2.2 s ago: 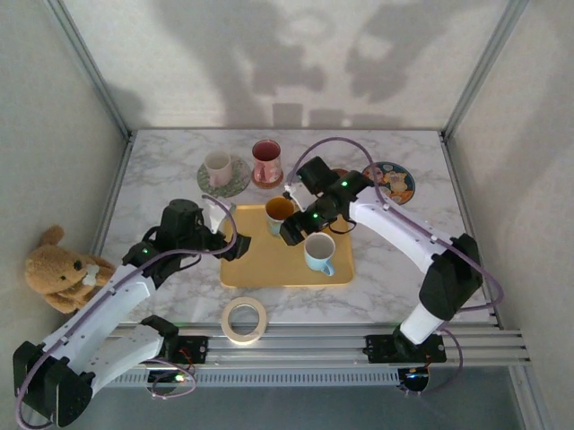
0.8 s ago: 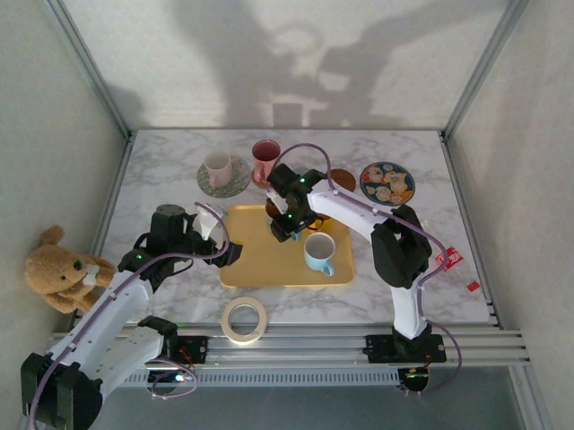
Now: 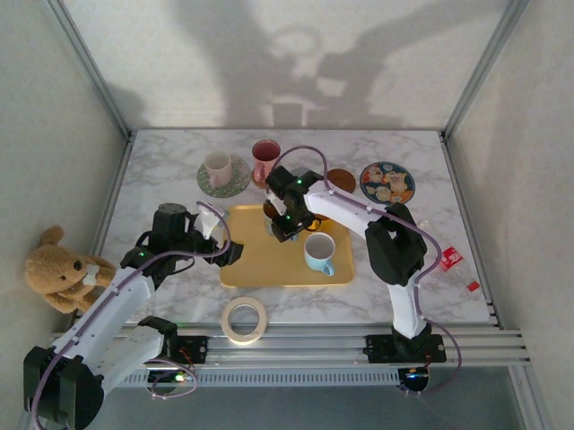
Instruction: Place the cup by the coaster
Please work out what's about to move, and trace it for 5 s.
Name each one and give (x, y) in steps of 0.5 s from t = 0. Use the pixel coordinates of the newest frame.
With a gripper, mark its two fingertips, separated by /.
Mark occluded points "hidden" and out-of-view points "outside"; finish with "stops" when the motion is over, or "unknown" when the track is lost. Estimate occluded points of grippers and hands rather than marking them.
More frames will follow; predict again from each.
blue patterned mug with yellow interior: (278, 218) (277, 217) (276, 216) (275, 216) (275, 216) (273, 196) (280, 175) (302, 157) (303, 162) stops
robot's left gripper: (219, 224)/(242, 243) (219, 225)/(242, 243) (219, 225)/(242, 243) (219, 225)/(242, 243) (219, 226)/(242, 243) (218, 210)/(242, 228) (218, 186)/(244, 201) (224, 181)/(250, 193) (228, 181)/(253, 192) (229, 190)/(254, 202) (229, 190)/(254, 203)
robot's right gripper: (283, 237)/(295, 230) (284, 236)/(293, 231) (284, 235)/(291, 231) (285, 233)/(290, 231) (285, 233)/(289, 230) (285, 220)/(290, 218) (295, 192)/(300, 190) (312, 177)/(317, 175) (311, 179)/(316, 178) stops

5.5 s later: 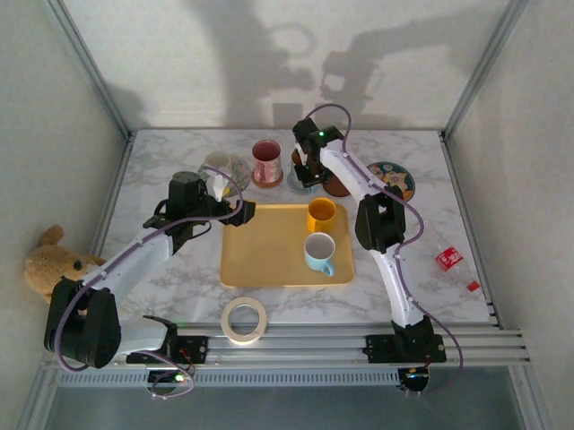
robot's left gripper: (229, 190)/(253, 203) (228, 191)/(253, 204) (228, 191)/(253, 204) (228, 191)/(253, 204) (229, 191)/(253, 204) (231, 185)/(256, 200) (240, 183)/(263, 205) (235, 200)/(258, 223) (229, 221)/(252, 242) (233, 230)/(255, 251) (240, 237)/(259, 261)
robot's right gripper: (309, 185)/(314, 183) (308, 184)/(313, 183) (308, 186)/(313, 184) (304, 185)/(316, 182) (301, 186)/(321, 182) (301, 174)/(330, 167) (321, 177)/(353, 167) (336, 221)/(368, 207) (327, 265)/(355, 250) (323, 279)/(348, 268) (316, 276)/(338, 268)

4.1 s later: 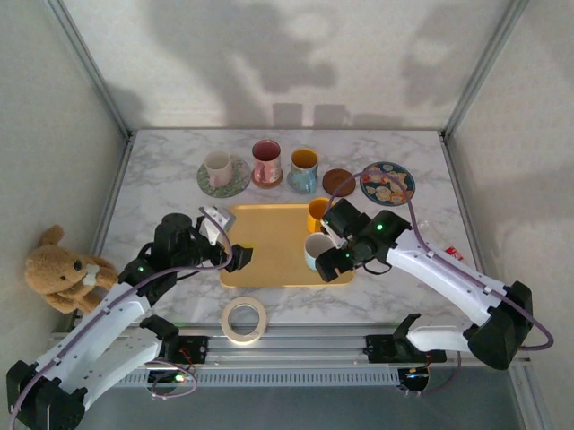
light blue mug with white interior: (319, 253) (319, 253) (319, 253) (319, 252) (318, 252) (318, 252) (319, 247) (319, 217) (333, 175) (343, 167) (342, 166)
robot's left gripper: (229, 224)/(252, 244) (235, 232)/(256, 253) (241, 239)/(259, 262) (244, 243)/(261, 267) (246, 241)/(263, 266) (244, 237)/(263, 261) (242, 229)/(263, 253) (242, 198)/(266, 223) (249, 184)/(274, 207) (256, 182)/(279, 203) (260, 184)/(281, 205)
robot's right gripper: (326, 270)/(354, 255) (321, 279)/(346, 269) (316, 275)/(337, 267) (316, 273)/(332, 267) (319, 273)/(330, 269) (322, 272)/(327, 270) (326, 270)/(330, 268) (324, 241)/(327, 239) (339, 194)/(344, 192) (346, 187)/(350, 186) (344, 186)/(347, 186)

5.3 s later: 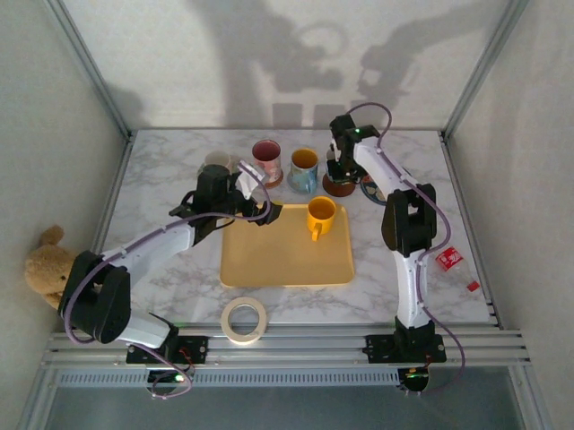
robot's left gripper: (260, 183)/(281, 203) (262, 182)/(283, 202) (262, 182)/(283, 203) (262, 182)/(283, 203) (264, 181)/(284, 201) (265, 182)/(285, 203) (265, 182)/(286, 203) (266, 182)/(286, 203) (269, 175)/(289, 195) (263, 162)/(284, 187) (247, 192)/(269, 218)
robot's right gripper: (341, 182)/(345, 181) (342, 183)/(346, 183) (343, 184)/(346, 184) (343, 185)/(347, 185) (343, 186)/(347, 186) (343, 187)/(347, 187) (342, 187)/(349, 187) (337, 188)/(354, 186) (334, 181)/(363, 177) (338, 161)/(371, 160) (332, 201)/(365, 204)

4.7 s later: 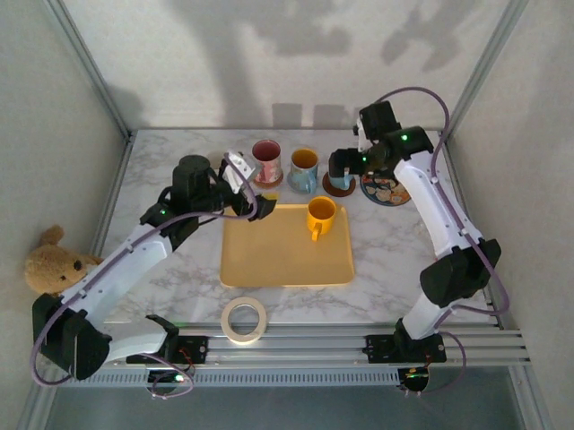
robot's left gripper: (255, 168)/(277, 195) (242, 204)/(263, 228) (236, 212)/(258, 234) stops
robot's right gripper: (337, 171)/(370, 172) (323, 219)/(356, 223) (307, 230)/(337, 235) (310, 235)/(334, 238) (318, 238)/(342, 238) (315, 238)/(334, 236) (317, 236)/(331, 235) (318, 235)/(329, 235) (319, 236)/(327, 236) stops

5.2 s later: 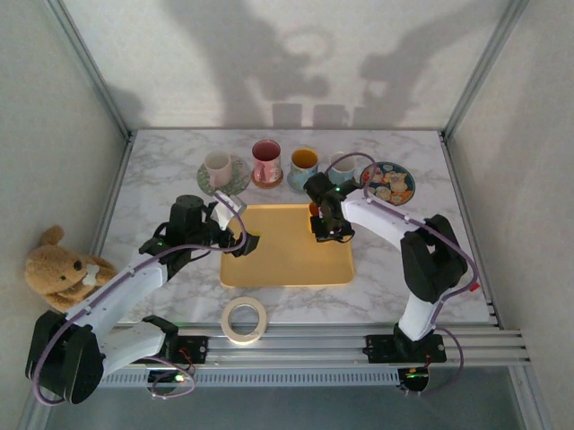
yellow mug: (322, 219) (329, 201) (373, 175) (387, 169) (391, 168) (390, 173) stops
robot's left gripper: (237, 212)/(258, 233) (242, 192)/(264, 215) (256, 172)/(279, 196) (269, 166)/(291, 189) (279, 170)/(299, 191) (280, 171)/(300, 192) (280, 171)/(300, 192) (280, 171)/(299, 192) (277, 176)/(297, 197) (273, 173)/(294, 195) (260, 142)/(287, 163)
robot's right gripper: (324, 239)/(329, 238) (335, 224)/(340, 224) (373, 198)/(378, 198) (386, 189)/(391, 189) (388, 185)/(392, 185) (386, 189)/(390, 190) (386, 190)/(390, 191) (385, 190)/(390, 191) (382, 190)/(394, 192) (381, 178)/(404, 185) (388, 146)/(421, 155)

